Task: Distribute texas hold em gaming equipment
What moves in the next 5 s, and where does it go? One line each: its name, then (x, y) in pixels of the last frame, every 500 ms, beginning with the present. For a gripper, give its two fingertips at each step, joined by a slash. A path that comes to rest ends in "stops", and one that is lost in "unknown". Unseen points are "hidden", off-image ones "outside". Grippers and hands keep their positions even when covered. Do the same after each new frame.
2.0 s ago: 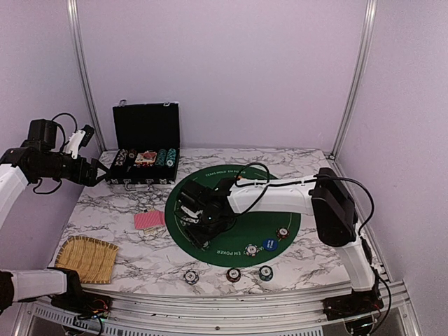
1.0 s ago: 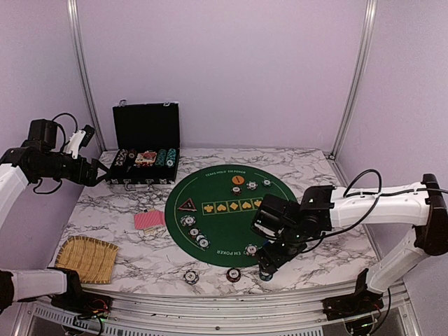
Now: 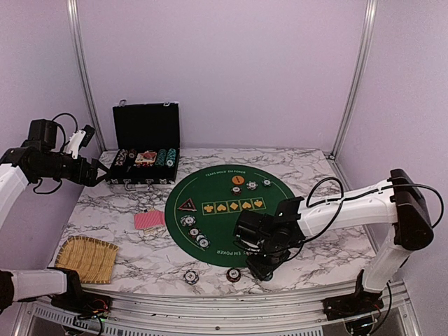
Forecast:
small stack of teal poker chips: (265, 272) (265, 272) (265, 272) (265, 272) (265, 272) hidden hidden hidden (284, 218) (289, 222) (291, 223)
robot's left gripper: (91, 167)/(110, 173) (91, 167)/(110, 173) (91, 167)/(110, 173) (91, 167)/(110, 173) (90, 168)/(109, 174) (90, 168)/(109, 174) (90, 168)/(109, 174) (90, 168)/(109, 174) (89, 169)/(109, 177) (92, 175)/(110, 185) (110, 188)/(125, 203)
robot's right gripper: (254, 276)/(268, 265) (256, 275)/(267, 266) (258, 273)/(267, 266) (257, 270)/(271, 260) (258, 274)/(273, 263) (260, 275)/(271, 267) (262, 275)/(271, 268) (263, 256)/(272, 250) (272, 220)/(282, 217) (287, 222)/(296, 220) (282, 222)/(302, 217)

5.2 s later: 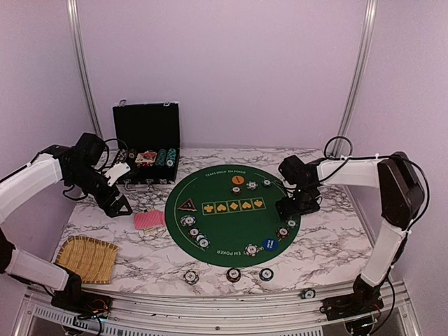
robot's left gripper: (118, 194)/(131, 212) (123, 201)/(133, 221) (116, 204)/(125, 224) (116, 206)/(126, 226) (120, 211)/(129, 232) (126, 214)/(134, 235) (128, 215)/(136, 236) (129, 215)/(137, 236) (130, 217)/(138, 238) (131, 217)/(139, 237) (132, 214)/(138, 236)
robot's right gripper: (282, 219)/(305, 212) (266, 186)/(291, 182) (186, 191)/(195, 190) (177, 202)/(180, 202) (173, 209)/(175, 209) (170, 216)/(172, 216) (168, 218)/(170, 218) (165, 219)/(166, 219) (161, 222)/(163, 222) stops

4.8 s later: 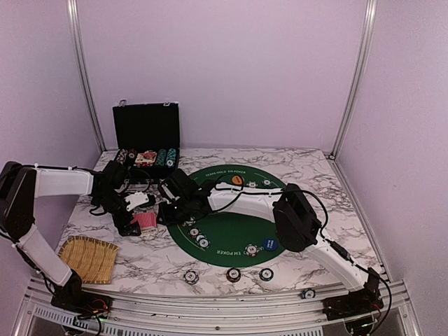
red-backed deck of cards: (143, 221) (143, 221) (143, 221) (143, 221) (143, 221) (143, 221) (143, 221) (143, 214) (151, 212) (154, 212) (156, 212)
robot's left gripper: (132, 213)/(140, 234) (132, 213)/(136, 235) (133, 213)/(134, 236) (134, 212)/(134, 236) (135, 213)/(135, 235) (136, 217)/(135, 232) (136, 215)/(135, 231) (135, 209)/(135, 225) (144, 209)/(144, 226) (147, 206)/(147, 224) (148, 206)/(149, 223)
robot's right gripper: (158, 222)/(164, 222) (158, 222)/(165, 221) (161, 220)/(174, 219) (165, 218)/(181, 216) (164, 213)/(182, 213) (169, 212)/(186, 213) (172, 210)/(188, 213) (170, 210)/(185, 217) (162, 201)/(173, 212) (160, 202)/(167, 212) (157, 206)/(163, 215)

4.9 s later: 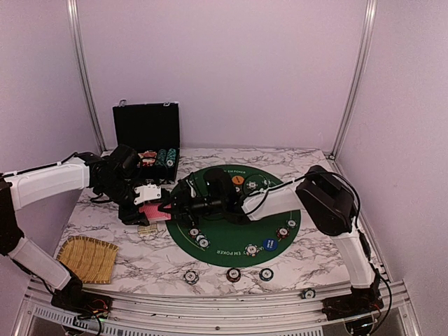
red-backed deck of cards: (155, 212) (157, 211) (166, 215) (179, 210) (208, 206) (225, 217) (222, 218) (213, 215) (196, 209) (179, 202) (168, 200)
robot's left gripper: (147, 207)/(148, 224) (150, 205)/(150, 222) (153, 198)/(154, 225) (144, 193)/(147, 219) (139, 191)/(144, 216) (139, 194)/(144, 219) (139, 195)/(143, 220) (139, 195)/(143, 220) (152, 182)/(157, 209) (165, 189)/(168, 216) (168, 191)/(171, 218)
robot's right gripper: (159, 209)/(165, 218) (156, 210)/(159, 216) (161, 216)/(163, 219) (177, 206)/(178, 209) (209, 206)/(213, 206) (224, 217)/(228, 215) (220, 221)/(226, 217) (221, 219)/(225, 217) (204, 201)/(208, 201) (176, 200)/(178, 202) (164, 204)/(166, 206)

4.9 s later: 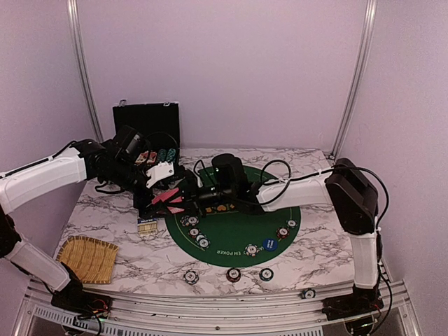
red-backed deck of cards: (169, 200) (166, 202) (165, 207) (164, 209) (164, 212) (163, 211) (162, 213) (161, 214) (160, 216) (161, 219) (161, 219)
robot's left gripper: (168, 189)/(171, 216) (166, 197)/(168, 224) (164, 203)/(164, 224) (162, 206)/(163, 224) (161, 205)/(162, 227) (161, 207)/(162, 226) (160, 210)/(160, 228) (159, 209)/(159, 228) (157, 206)/(157, 232) (159, 208)/(158, 231) (159, 210)/(158, 235)
robot's right gripper: (165, 204)/(167, 207) (160, 204)/(162, 207) (159, 207)/(161, 210) (159, 209)/(161, 212) (158, 213)/(159, 216) (158, 212)/(159, 215) (157, 212)/(160, 219) (158, 215)/(159, 218) (159, 218)/(160, 221) stops

